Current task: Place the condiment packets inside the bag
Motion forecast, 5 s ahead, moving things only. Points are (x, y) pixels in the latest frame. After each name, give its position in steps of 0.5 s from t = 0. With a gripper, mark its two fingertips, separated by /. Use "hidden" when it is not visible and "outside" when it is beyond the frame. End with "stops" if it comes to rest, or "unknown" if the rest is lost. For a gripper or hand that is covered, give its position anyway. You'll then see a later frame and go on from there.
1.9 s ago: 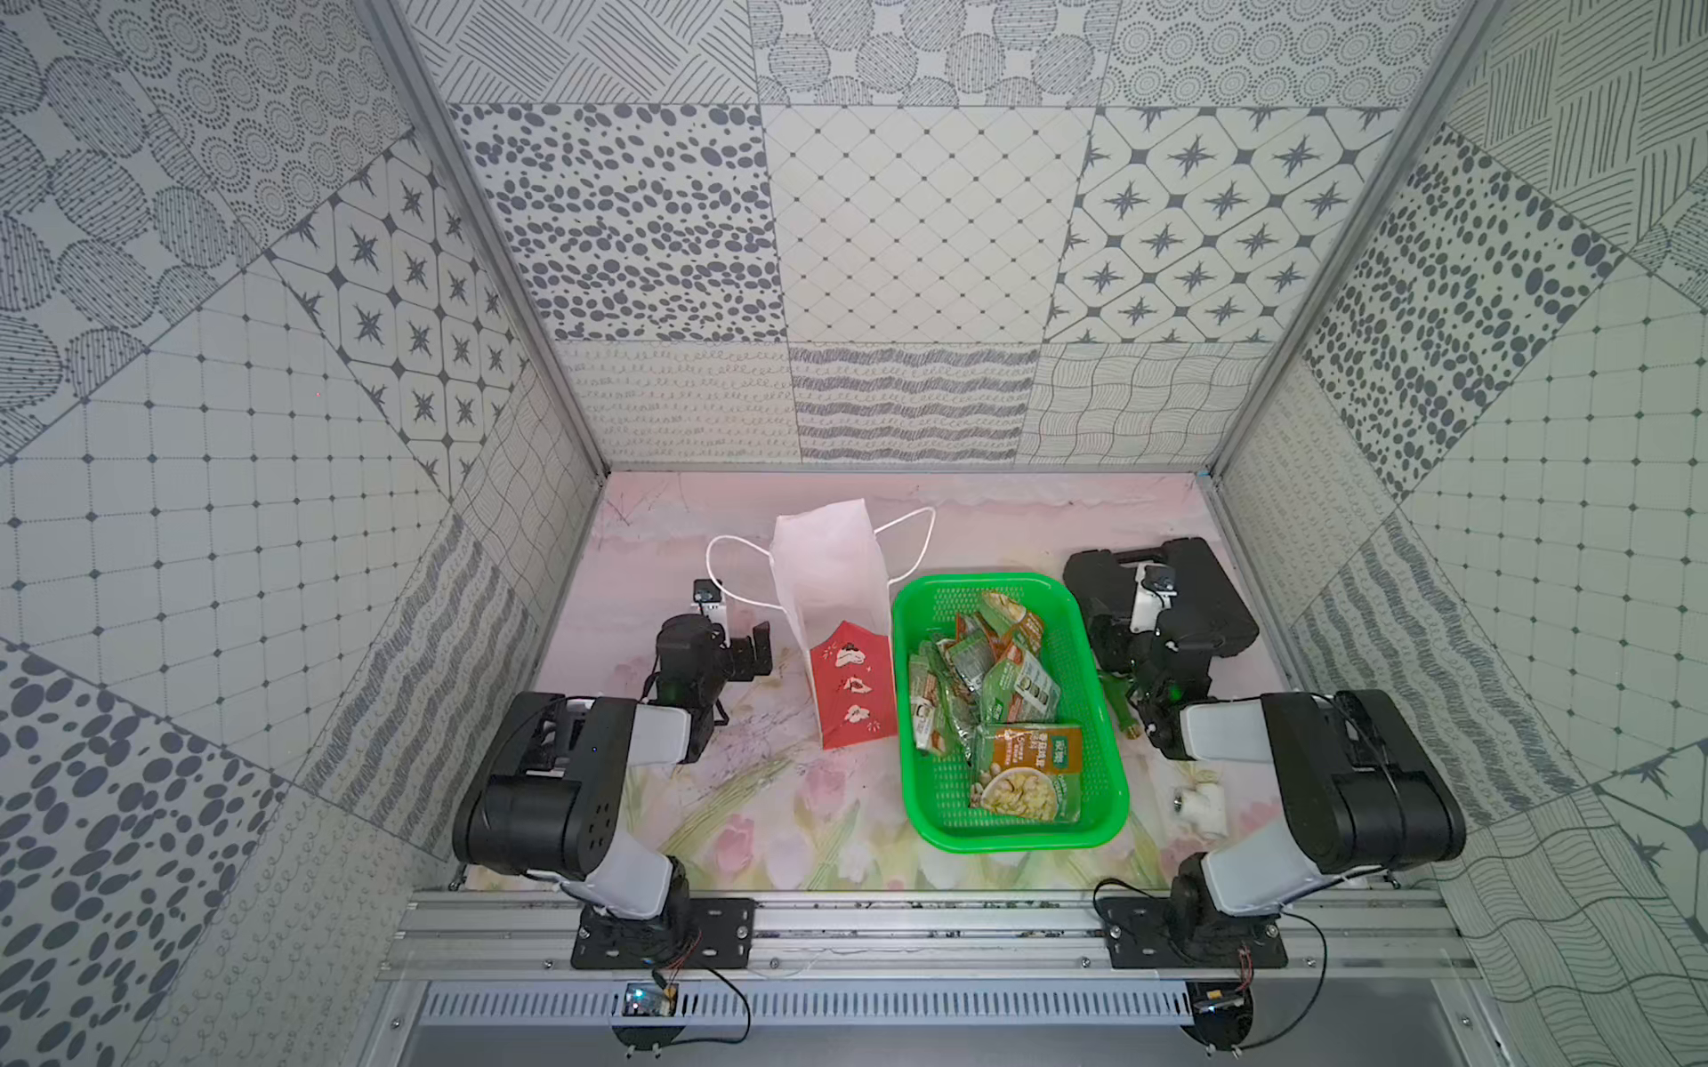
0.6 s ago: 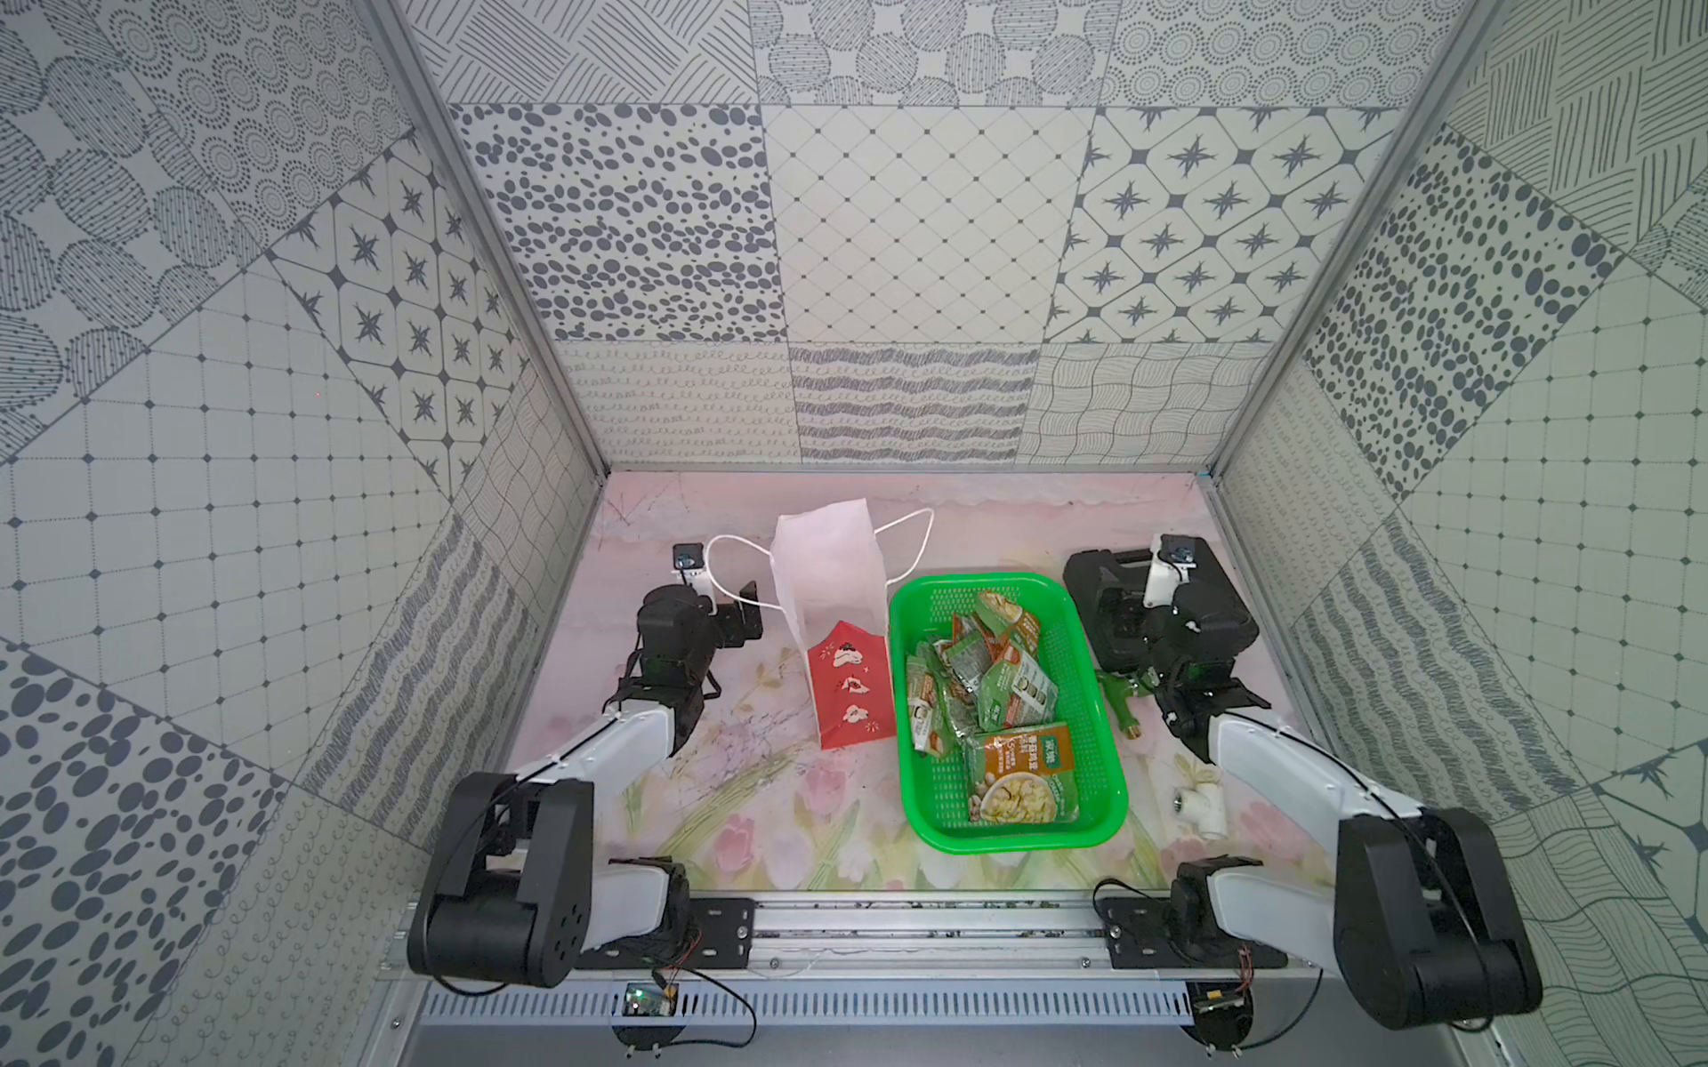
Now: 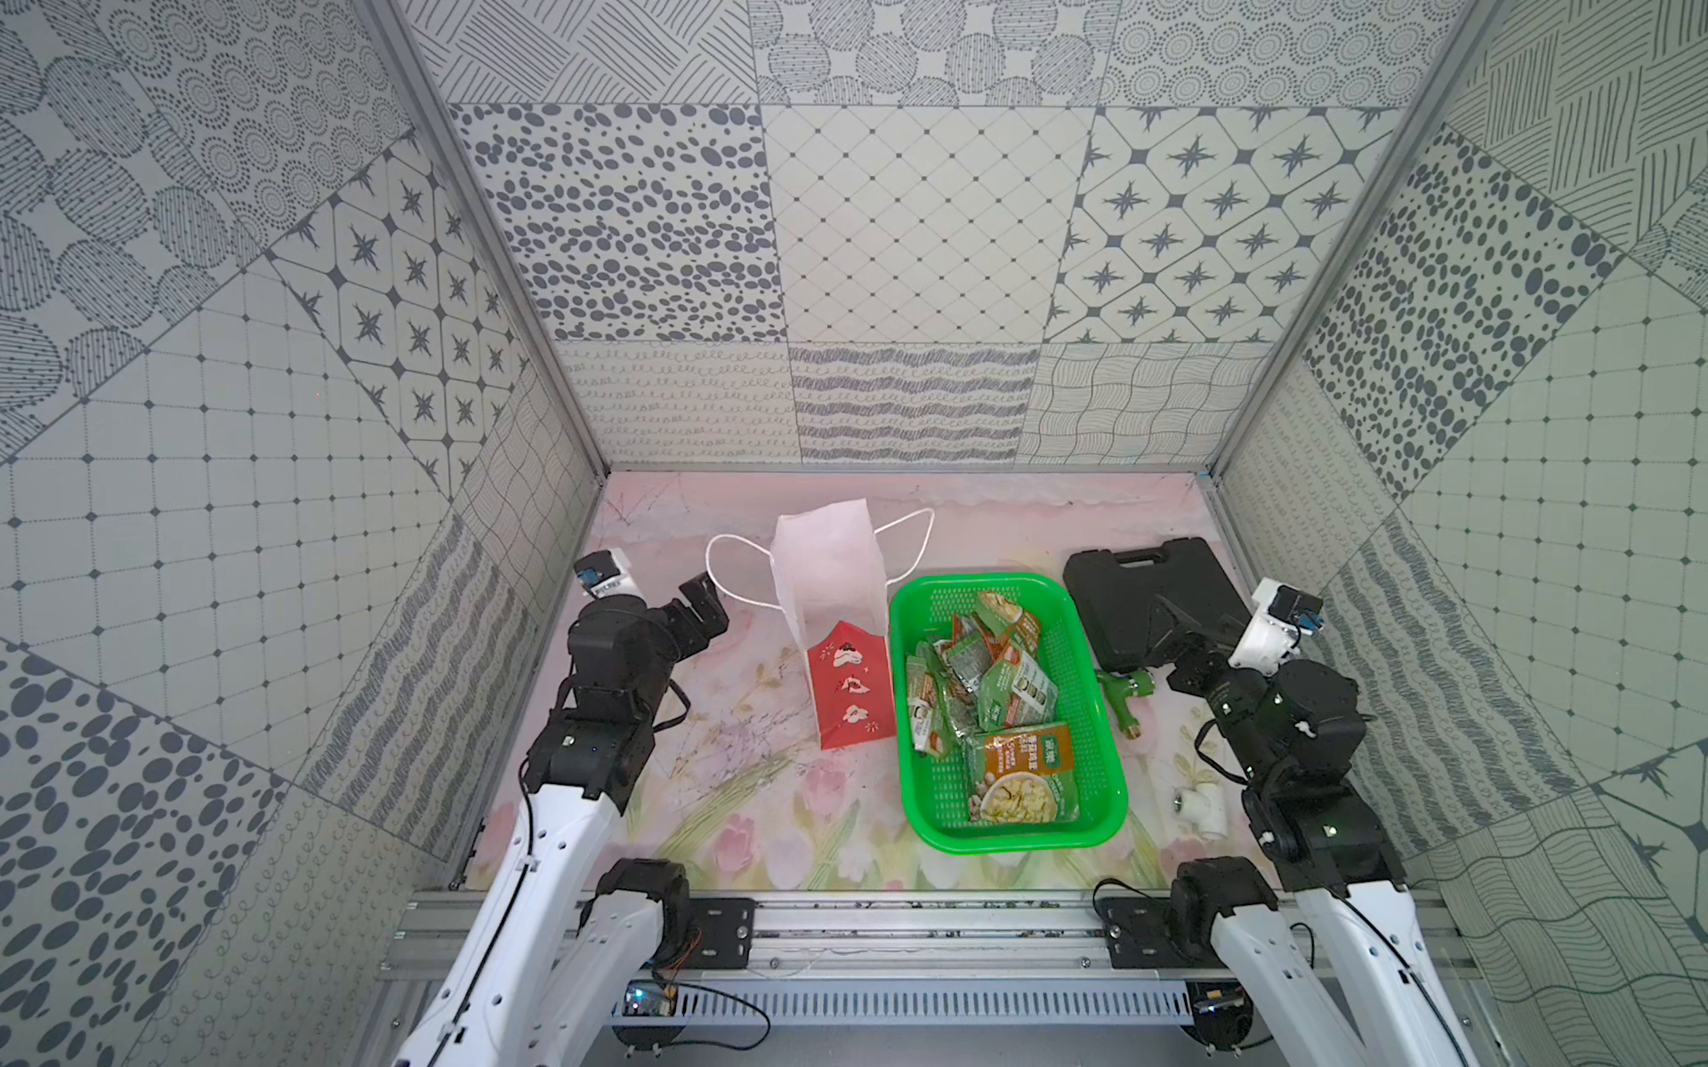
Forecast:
light green condiment packet: (1009, 622) (1009, 622) (1009, 622) hidden hidden (1022, 592) (1059, 560) (1037, 509) (935, 520) (872, 545) (880, 562)
left gripper: (705, 571)/(726, 624) (697, 598)/(705, 659) (734, 560)/(726, 608) (745, 596)/(741, 620) (758, 616)/(756, 627) (763, 619)/(760, 627) (766, 619)/(763, 627) (766, 617)/(763, 627) (766, 616)/(763, 627) (760, 614)/(757, 624) (736, 607)/(733, 617)
right gripper: (1164, 603)/(1158, 664) (1110, 635)/(1115, 686) (1025, 635)/(1038, 683) (983, 625)/(998, 668) (976, 630)/(994, 657) (1005, 597)/(1014, 628) (1078, 555)/(1079, 576) (1066, 501)/(1068, 515) (957, 503)/(959, 515) (881, 527)/(885, 539) (883, 547)/(888, 564)

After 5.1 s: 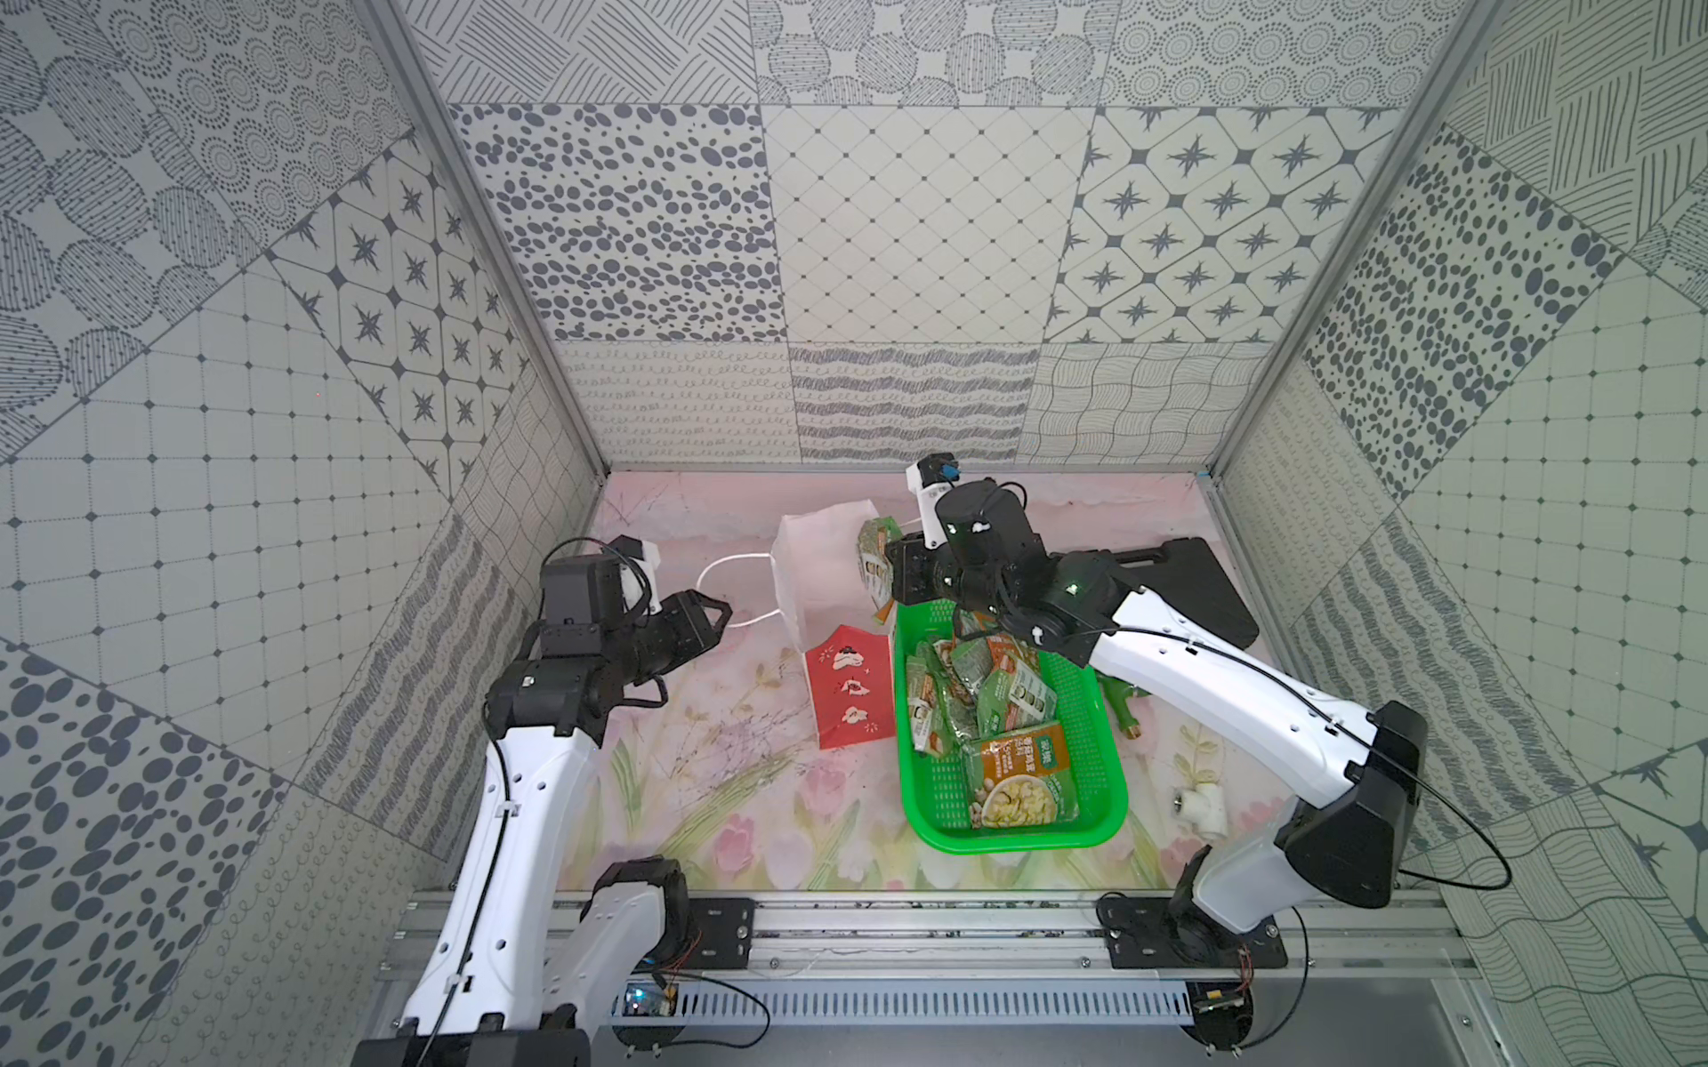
orange and green condiment packet: (1017, 696) (1017, 696) (1017, 696) (1017, 696) (1017, 696) (1017, 694) (1044, 659) (1034, 574) (936, 522) (849, 538) (843, 608)
right gripper: (886, 547)/(891, 566) (865, 544)/(894, 592) (958, 598)/(990, 654) (993, 667)/(1013, 713) (975, 681)/(990, 714) (994, 685)/(1005, 710) (1030, 661)/(1033, 682) (1038, 564)/(1043, 581) (946, 511)/(951, 525) (851, 525)/(857, 538) (820, 548)/(849, 587)

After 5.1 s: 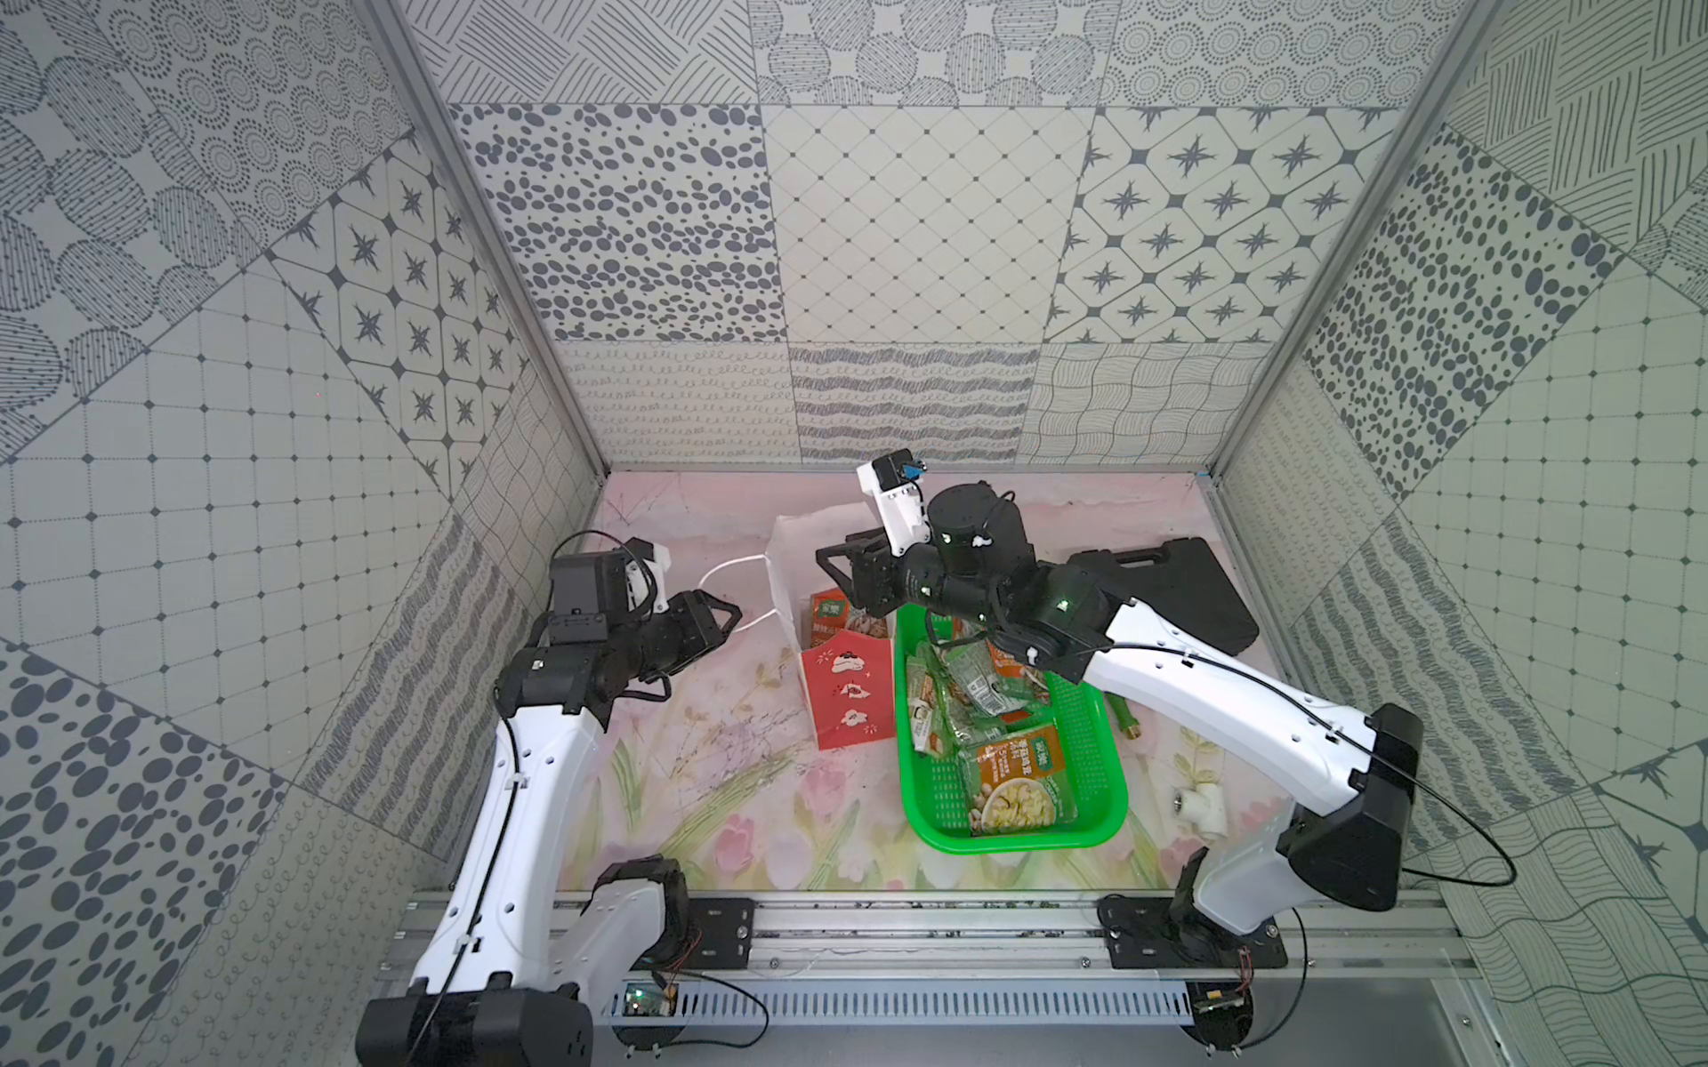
green packet with white label: (993, 664) (993, 664) (993, 664) (993, 664) (993, 663) (995, 660) (1024, 630) (1048, 590) (1036, 521) (927, 509) (857, 542)
right gripper: (817, 552)/(851, 598) (895, 572)/(935, 632) (965, 632)/(995, 693) (983, 662)/(1004, 712) (978, 666)/(998, 704) (976, 639)/(995, 665) (1011, 621)/(1021, 645) (1047, 611)/(1052, 630) (1047, 552)/(1052, 569) (947, 536)/(955, 550) (879, 565)/(886, 581)

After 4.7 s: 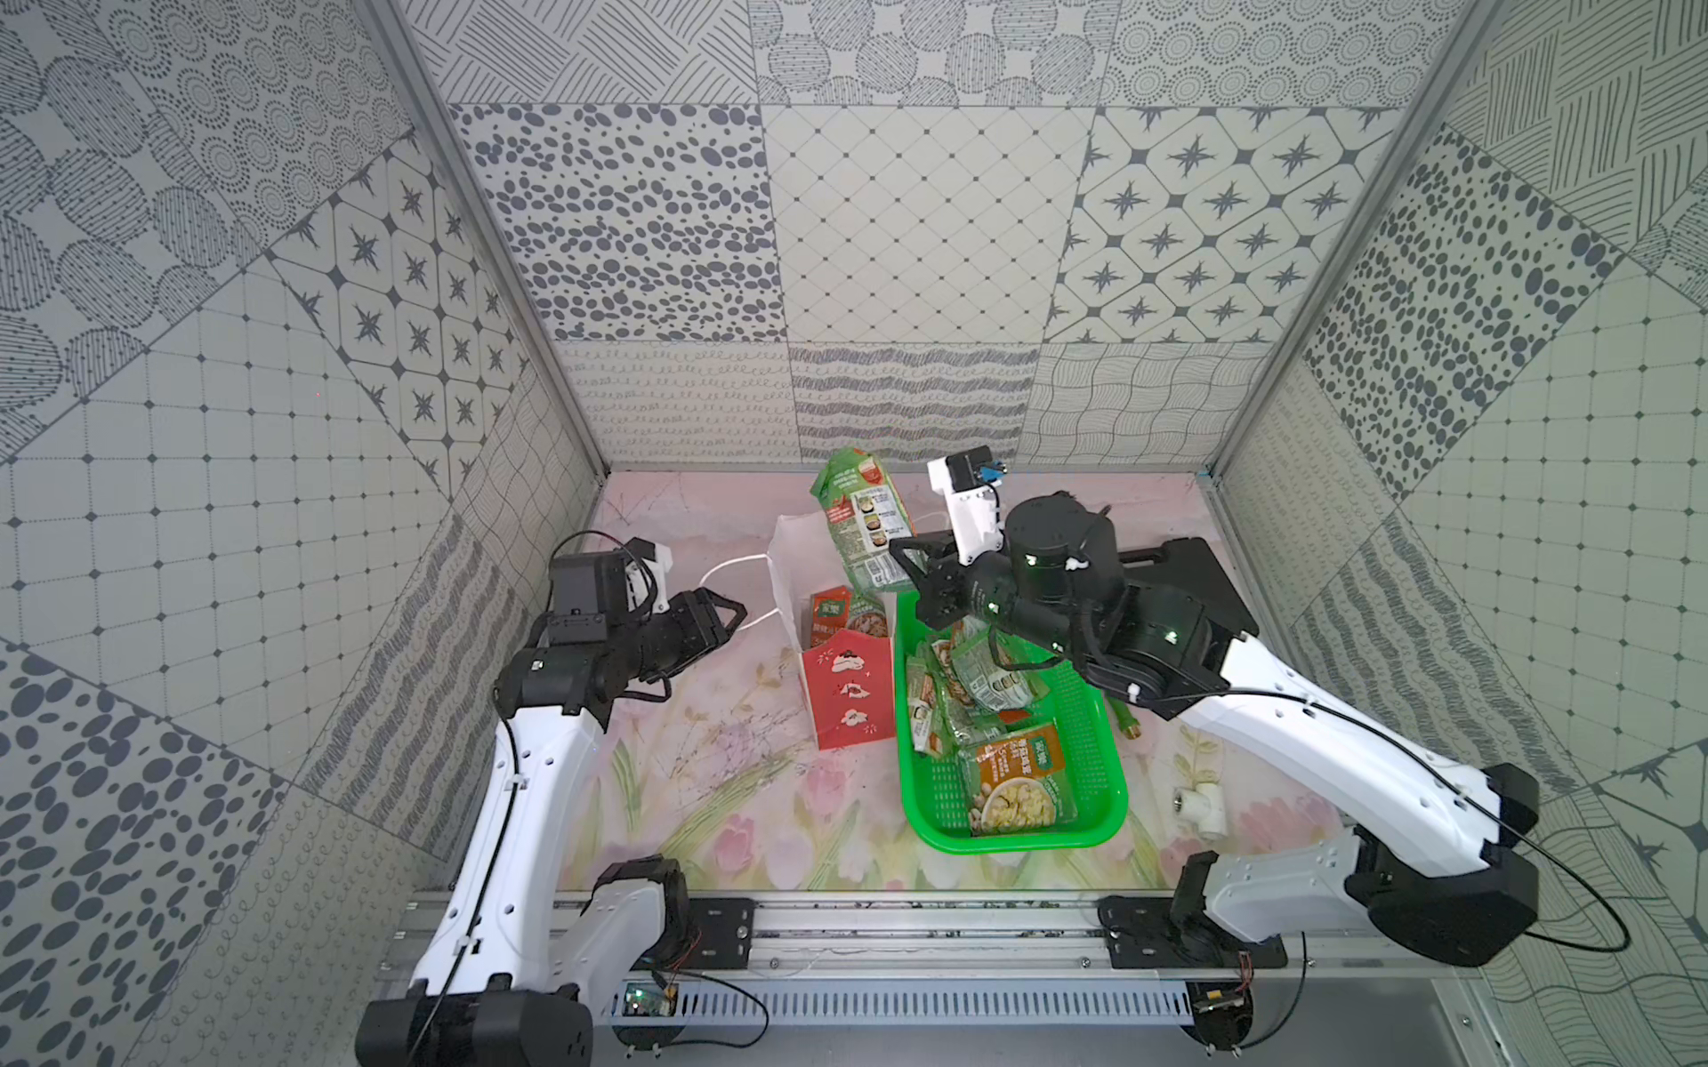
green packet with white label: (865, 520) (851, 558) (846, 611) (848, 631) (851, 630) (851, 630) hidden hidden (851, 630) stops
left gripper: (745, 606)/(742, 616) (745, 606)/(742, 616) (743, 600)/(736, 624) (737, 594)/(723, 644) (760, 607)/(730, 672) (846, 660)/(807, 714) (947, 727)/(907, 764) (994, 742)/(963, 778) (1023, 741)/(1000, 776) (1026, 747)/(1008, 775) (1006, 774)/(993, 792)
right gripper: (889, 544)/(897, 558) (873, 579)/(878, 598) (852, 579)/(876, 624) (896, 587)/(930, 646) (1005, 607)/(1032, 665) (1062, 622)/(1082, 675) (1075, 632)/(1092, 679) (1083, 641)/(1099, 688) (1088, 648)/(1104, 696) stops

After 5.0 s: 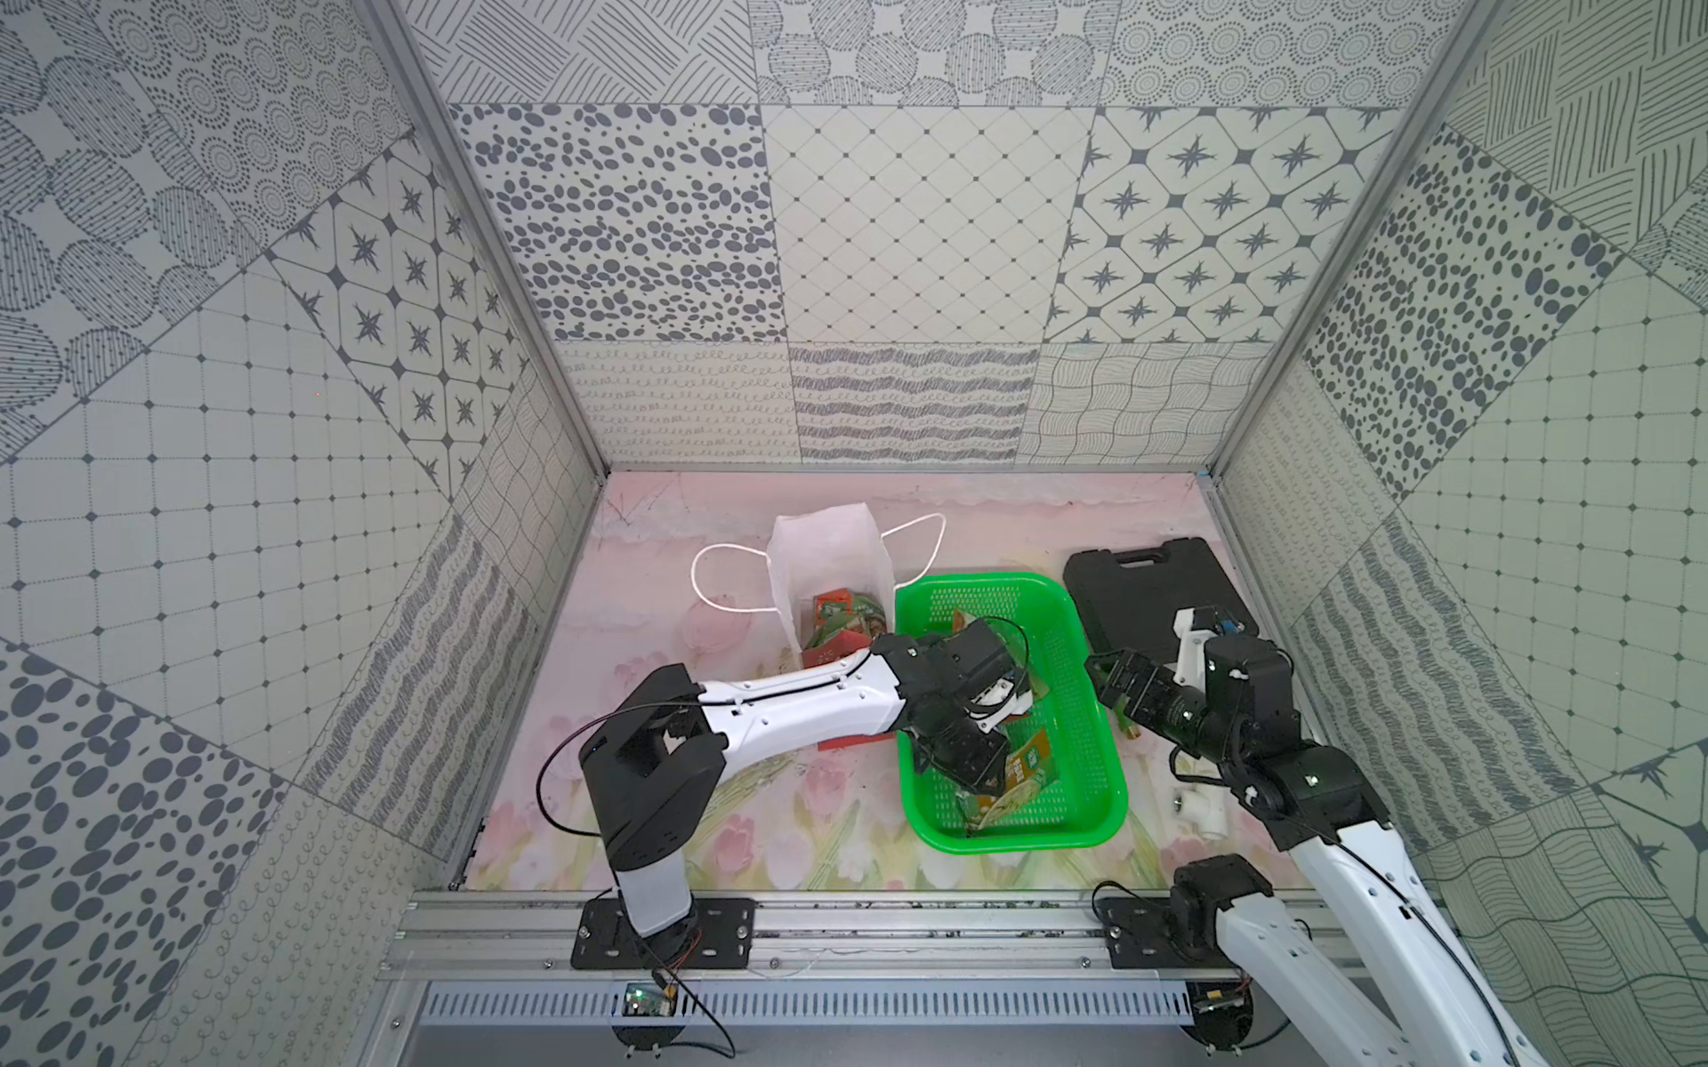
orange packet with soup bowl picture: (1006, 779) (1014, 747) (995, 670) (902, 571) (854, 608) (851, 625) stops
green and orange packet with food picture: (993, 675) hidden (993, 675) (993, 675) (993, 675) (993, 675) (993, 675) (993, 677) (1009, 677) (1031, 659) (1050, 626)
left gripper: (1006, 774)/(993, 792) (1003, 755)/(990, 771) (969, 694)/(955, 710) (891, 614)/(878, 630) (867, 592)/(854, 608) (874, 617)/(841, 632) (871, 628)/(834, 653) (849, 628)/(828, 677) (820, 654)/(794, 707) (808, 664)/(781, 721) (799, 671)/(772, 732)
right gripper: (1086, 656)/(1102, 704) (1078, 664)/(1097, 710) (1059, 670)/(1081, 712) (1014, 694)/(1035, 736) (995, 707)/(1014, 755) (990, 705)/(1013, 752) (983, 703)/(1006, 749) (973, 703)/(994, 744) (997, 700)/(1009, 728) (1022, 674)/(1029, 696) (1041, 639)/(1045, 659)

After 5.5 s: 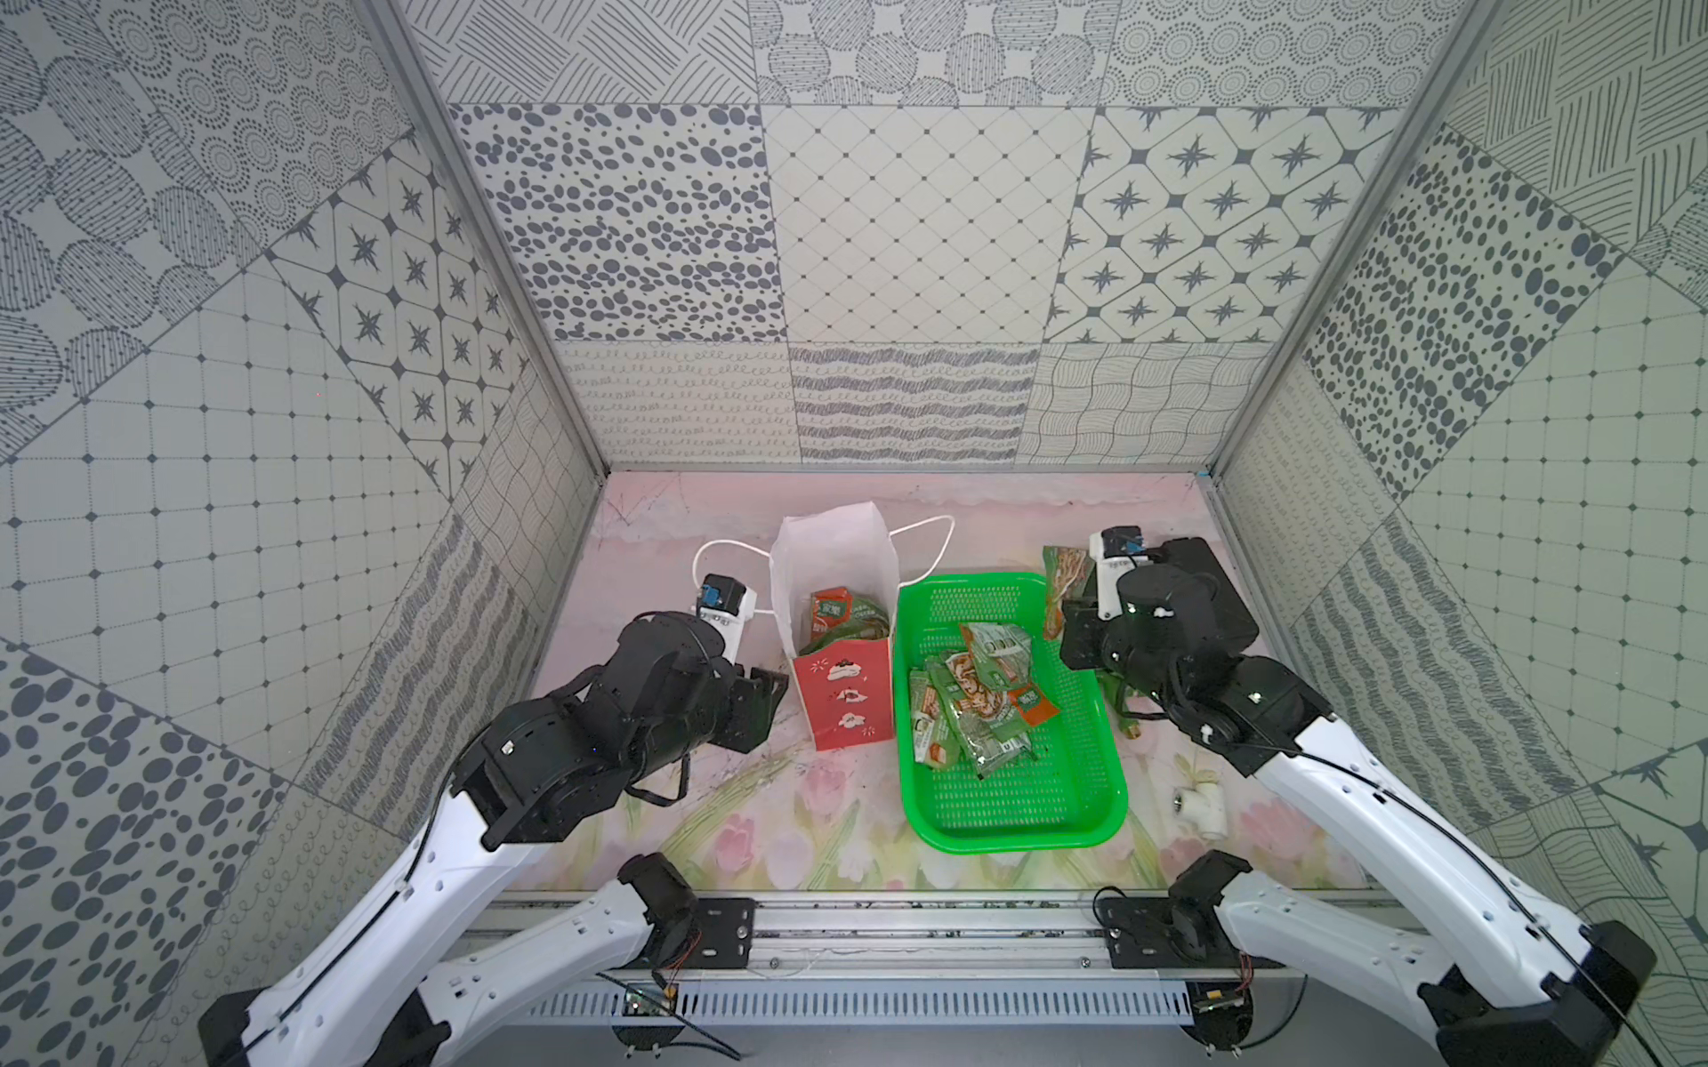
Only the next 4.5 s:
green and orange packet with food picture: (1070, 590) (1062, 495) (946, 492) (859, 564) (843, 616) (845, 626) stops
left gripper: (787, 678)/(761, 742) (785, 674)/(758, 742) (785, 672)/(758, 742) (785, 672)/(758, 742) (789, 672)/(763, 739) (826, 669)/(791, 732) (882, 673)/(841, 732) (969, 692)/(929, 746) (1039, 706)/(1013, 754) (1045, 699)/(1027, 732)
right gripper: (1065, 606)/(1065, 624) (1070, 523)/(1074, 537) (970, 511)/(975, 524) (885, 567)/(891, 580) (862, 618)/(877, 634) (911, 624)/(945, 658) (982, 632)/(1018, 683) (1060, 652)/(1075, 707) (1096, 671)/(1098, 723) (1115, 671)/(1111, 722)

